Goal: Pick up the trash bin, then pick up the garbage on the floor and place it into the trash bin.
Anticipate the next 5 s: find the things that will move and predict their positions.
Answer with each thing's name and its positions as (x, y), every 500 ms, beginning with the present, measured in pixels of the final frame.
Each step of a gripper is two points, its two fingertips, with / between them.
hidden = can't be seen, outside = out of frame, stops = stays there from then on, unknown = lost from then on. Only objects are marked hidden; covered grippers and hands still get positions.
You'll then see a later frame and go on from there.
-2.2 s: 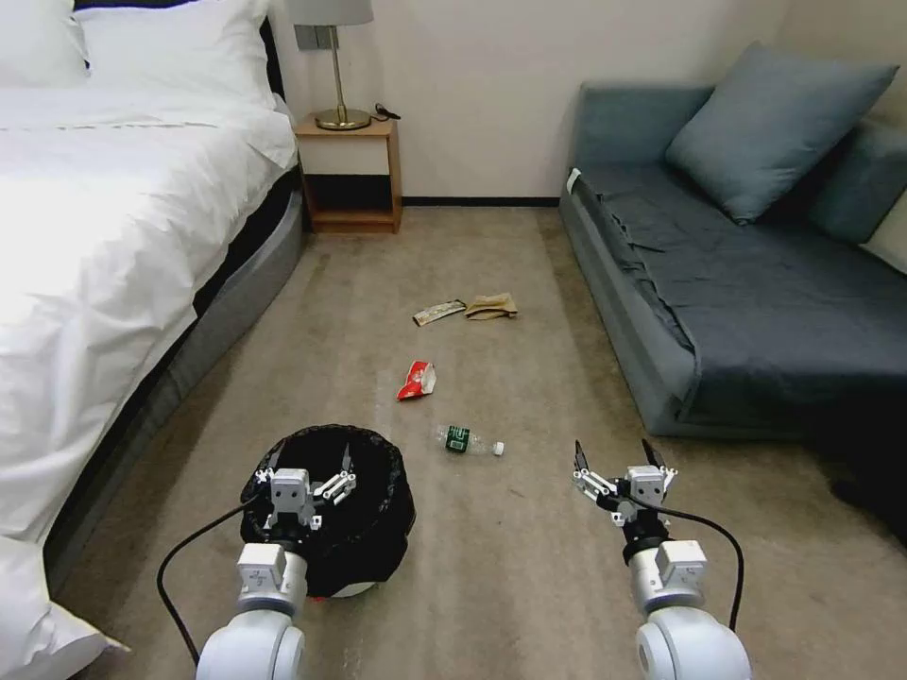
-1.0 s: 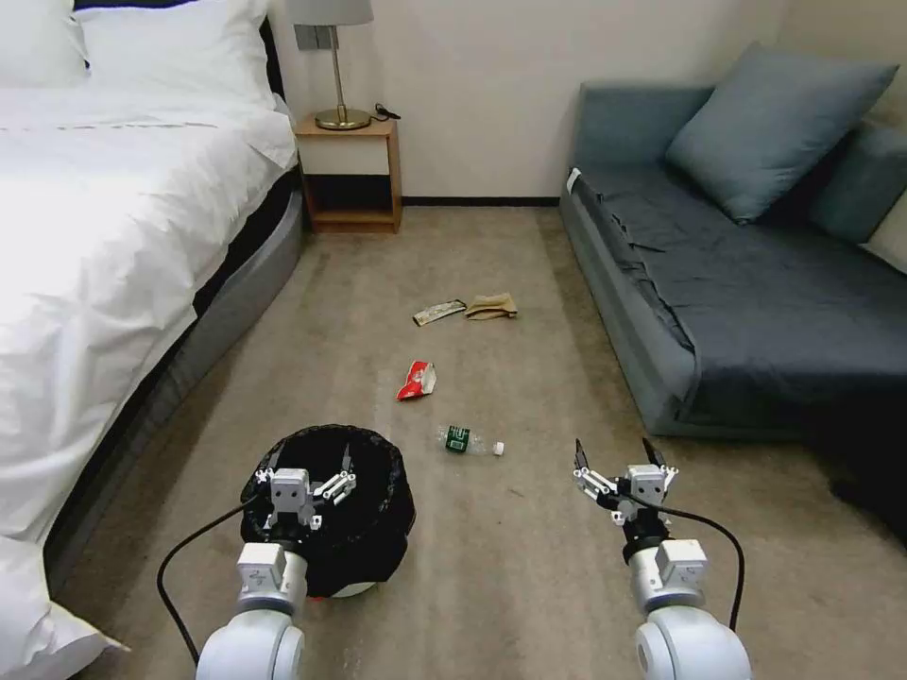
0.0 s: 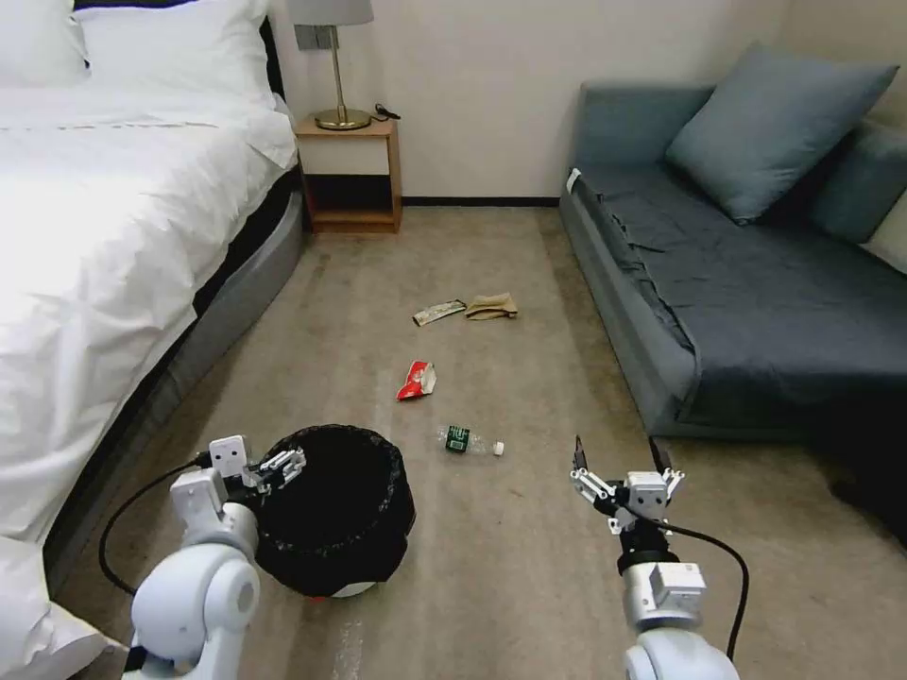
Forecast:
trash bin with black liner: (330, 510) (330, 510) (330, 510) (330, 510) (333, 513) (337, 516) (332, 505) (305, 477) (280, 471) stops
clear plastic bottle with green label: (468, 441) (468, 441) (468, 441) (468, 441) (468, 441) (468, 441) (468, 441) (468, 441) (468, 444) (469, 462) (470, 496)
red and white snack bag: (417, 380) (417, 380) (417, 380) (417, 380) (417, 380) (417, 380) (417, 380) (417, 380) (416, 382) (416, 396) (413, 420)
brown paper wrapper: (492, 306) (492, 306) (492, 306) (492, 306) (492, 306) (492, 306) (492, 306) (492, 306) (492, 308) (493, 317) (495, 333)
yellow and silver snack wrapper: (439, 312) (439, 312) (439, 312) (439, 312) (439, 312) (439, 312) (439, 312) (439, 312) (439, 313) (439, 322) (439, 339)
robot's left gripper: (232, 458)/(298, 443) (225, 466)/(287, 449) (230, 490)/(290, 473) (232, 508)/(291, 491) (248, 512)/(283, 500) (269, 509)/(274, 507) (262, 494)/(265, 493) (223, 449)/(226, 448) (200, 449)/(204, 448) stops
robot's right gripper: (652, 442)/(581, 442) (646, 446)/(575, 447) (648, 443)/(577, 443) (649, 442)/(578, 442) (651, 441)/(580, 441) (655, 440)/(583, 440) (659, 437)/(587, 436) (657, 435)/(586, 432) (638, 434)/(569, 434) (632, 435)/(563, 437) (626, 433)/(558, 437)

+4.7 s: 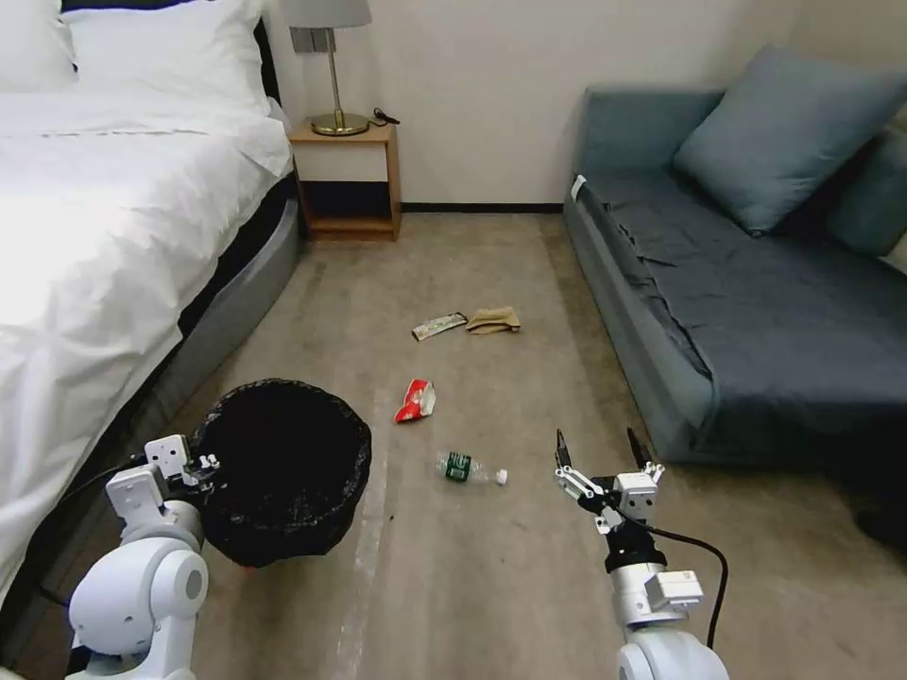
trash bin with black liner: (282, 473) (280, 473) (278, 476) (277, 477) (277, 479) (272, 490) (263, 495) (259, 497) (261, 497) (269, 501) (291, 500)
clear plastic bottle with green label: (469, 469) (471, 514) (473, 533) (472, 539) (473, 545) (473, 545) (473, 545) (473, 547) (479, 548) (462, 405) (296, 428)
red and white snack bag: (415, 401) (412, 433) (412, 447) (412, 452) stops
brown paper wrapper: (493, 320) (496, 341) (498, 351) stops
yellow and silver snack wrapper: (439, 326) (438, 347) (439, 356) stops
robot's left gripper: (204, 451)/(207, 450) (200, 452)/(203, 451) (202, 453)/(205, 452) (198, 456)/(201, 455) (200, 459)/(203, 458) (195, 472)/(198, 470) (179, 479)/(183, 478) (178, 480)/(181, 478) (180, 480)/(183, 479) (192, 482)/(195, 481) (216, 481)/(219, 480)
robot's right gripper: (629, 434)/(561, 437) (625, 433)/(558, 437) (615, 421)/(549, 430) (600, 427)/(536, 439) (542, 457)/(492, 486) (523, 516)/(498, 563) (500, 537)/(480, 586) (480, 528)/(463, 568) (485, 538)/(478, 554) (467, 403)/(457, 413) (314, 430)/(301, 443)

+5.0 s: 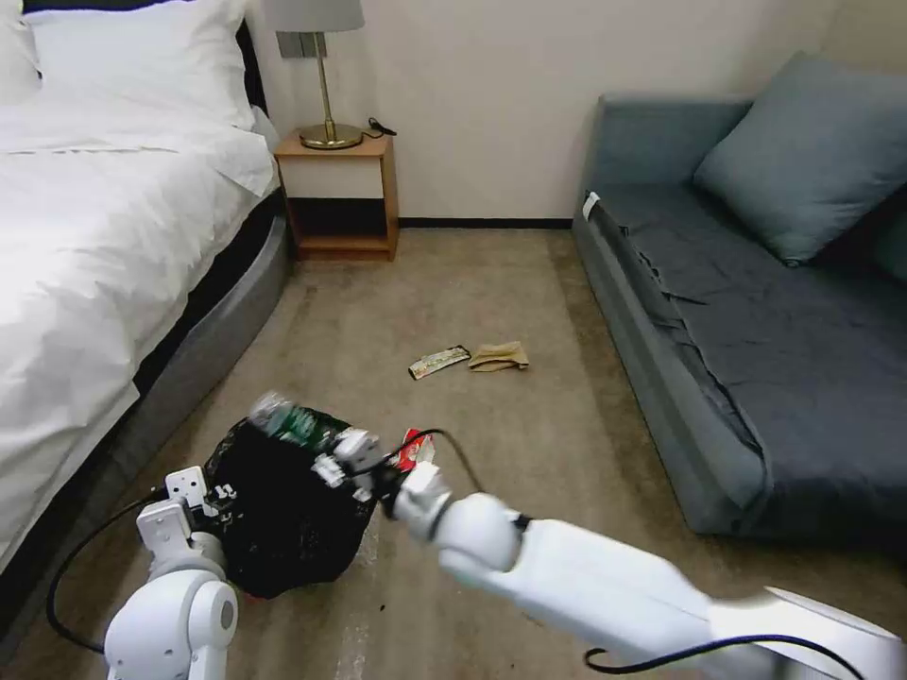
trash bin with black liner: (291, 500) (290, 499) (289, 499) (283, 497) (275, 494) (270, 494) (266, 492) (264, 488) (259, 492) (234, 492) (232, 492)
clear plastic bottle with green label: (296, 428) (290, 470) (284, 512) (276, 523) (269, 516) (266, 515) (263, 512) (262, 509) (258, 512) (234, 509) (232, 510)
red and white snack bag: (412, 456) (412, 456) (412, 456) (412, 456) (412, 458) (410, 462) (405, 503) (402, 546) (401, 554) stops
brown paper wrapper: (499, 357) (499, 357) (499, 357) (499, 357) (499, 358) (499, 361) (500, 386) (503, 412) stops
yellow and silver snack wrapper: (439, 363) (439, 363) (439, 363) (439, 363) (439, 364) (438, 366) (436, 391) (434, 417) stops
robot's left gripper: (216, 481)/(219, 480) (215, 478)/(219, 477) (216, 478)/(219, 477) (209, 475)/(213, 474) (195, 474)/(198, 472) (190, 474)/(193, 473) (187, 473)/(190, 472) (186, 473)/(189, 472) (183, 475)/(187, 474) (143, 474)/(147, 473) (148, 477)/(152, 476)
robot's right gripper: (314, 430)/(301, 443) (314, 455)/(290, 482) (325, 422)/(276, 470) (551, 296)/(486, 319) (619, 382)/(540, 390) (604, 393)/(527, 400) (596, 399)/(520, 408) (588, 397)/(513, 408) (544, 428)/(483, 436) (446, 544)/(390, 553) (426, 556)/(372, 569)

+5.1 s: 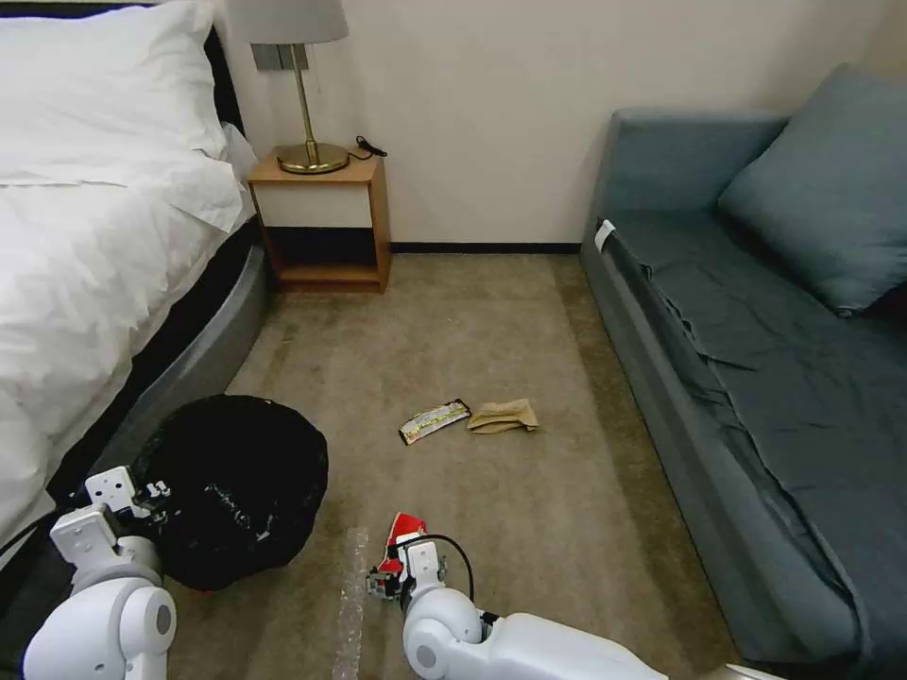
trash bin with black liner: (232, 492) (234, 493) (236, 494) (240, 495) (248, 495) (256, 496) stops
clear plastic bottle with green label: (232, 510) (234, 511) (236, 511) (240, 512) (248, 514) (256, 516) stops
red and white snack bag: (401, 554) (402, 555) (403, 556) (400, 526) (390, 448) (365, 403) (278, 490) (269, 520) stops
robot's left gripper: (149, 477)/(152, 476) (151, 478)/(154, 477) (152, 479)/(156, 477) (155, 480)/(159, 479) (160, 479)/(163, 478) (178, 480)/(181, 479) (181, 480)/(184, 479) (187, 480)/(191, 478) (182, 480)/(185, 479) stops
robot's right gripper: (430, 557)/(377, 570) (439, 548)/(391, 560) (433, 551)/(406, 559) (418, 553)/(417, 554) (451, 495)/(451, 495) (350, 398)/(350, 398) (294, 482)/(292, 483) (325, 432)/(288, 442) (518, 339)/(454, 354) (608, 400)/(533, 401) (601, 419)/(526, 418)

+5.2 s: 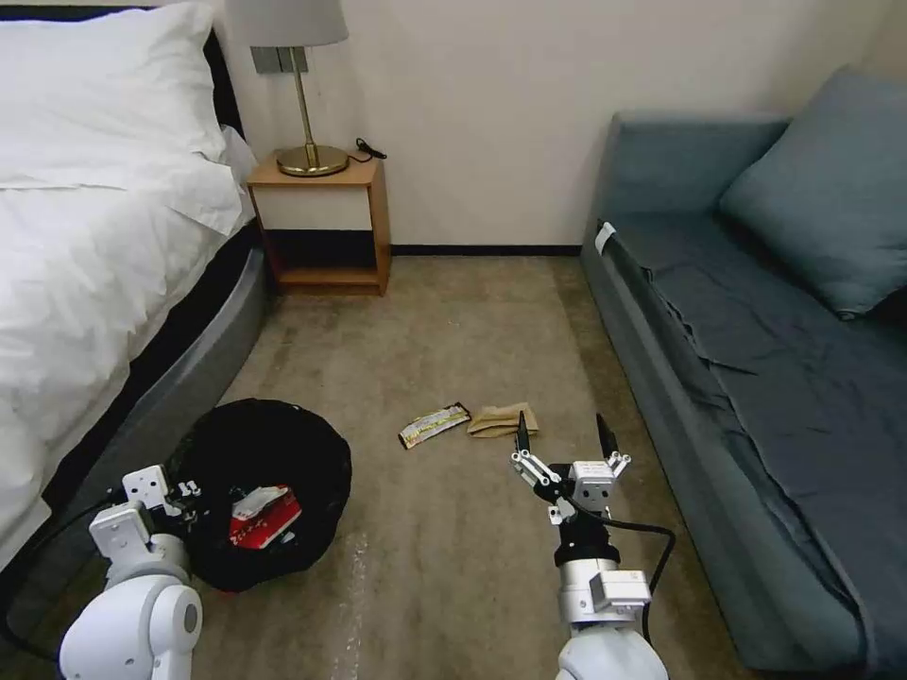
trash bin with black liner: (259, 494) (258, 492) (255, 494) (255, 493) (258, 497) (261, 500) (260, 501) (260, 501) (262, 501) (268, 501) (276, 501)
brown paper wrapper: (503, 421) (507, 460) (513, 511) (519, 545) (519, 545) (519, 545) (518, 544) (516, 540) (488, 504) (365, 405) (252, 445)
yellow and silver snack wrapper: (434, 425) (432, 465) (432, 514) (432, 547) stops
robot's left gripper: (180, 476)/(184, 475) (180, 476)/(183, 475) (177, 477)/(181, 476) (177, 478)/(180, 477) (179, 480)/(182, 478) (184, 485)/(187, 484) (184, 486)/(187, 484) (183, 486)/(187, 485) (185, 487)/(188, 485) (193, 485)/(196, 484) (202, 483)/(206, 482)
robot's right gripper: (599, 419)/(524, 418) (594, 415)/(521, 416) (583, 412)/(513, 414) (572, 402)/(506, 410) (518, 392)/(480, 433) (506, 482)/(500, 533) (523, 509)/(519, 551) (521, 523)/(519, 539) (510, 511)/(509, 512) (379, 378)/(379, 378) (265, 441)/(265, 441)

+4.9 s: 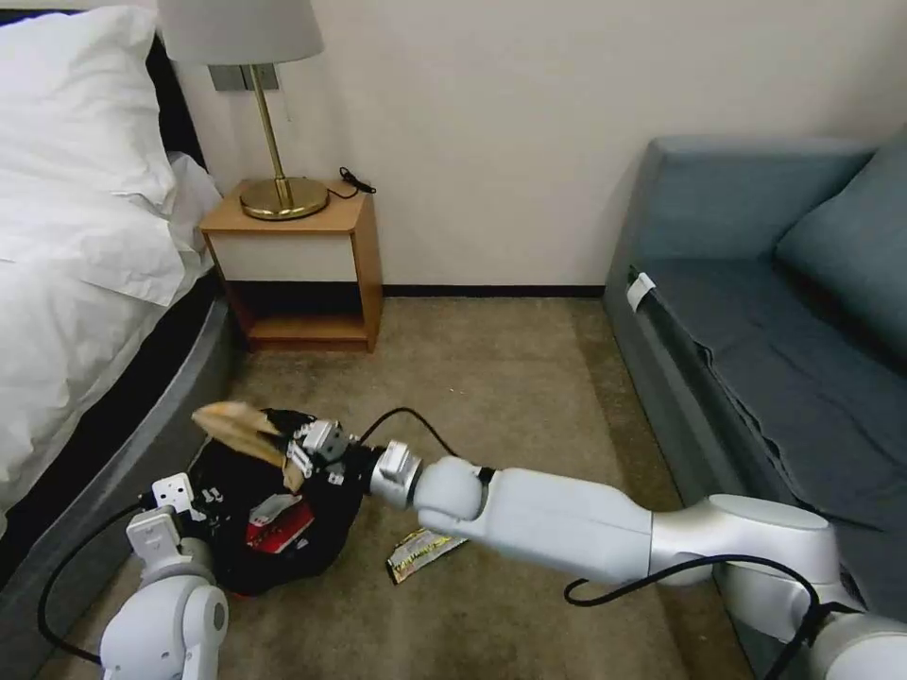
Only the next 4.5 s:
brown paper wrapper: (251, 441) (255, 462) (281, 487) (278, 483) stops
robot's left gripper: (202, 483)/(205, 482) (203, 481)/(206, 480) (197, 478)/(200, 477) (191, 476)/(194, 475) (186, 479)/(189, 477) stops
robot's right gripper: (267, 432)/(266, 433) (271, 447)/(263, 461) (300, 384)/(272, 429) (421, 405)/(407, 459) (432, 479)/(429, 535) (410, 515)/(410, 570) (427, 524)/(428, 571) (435, 522)/(436, 568) (441, 538)/(441, 564) (441, 546)/(441, 554)

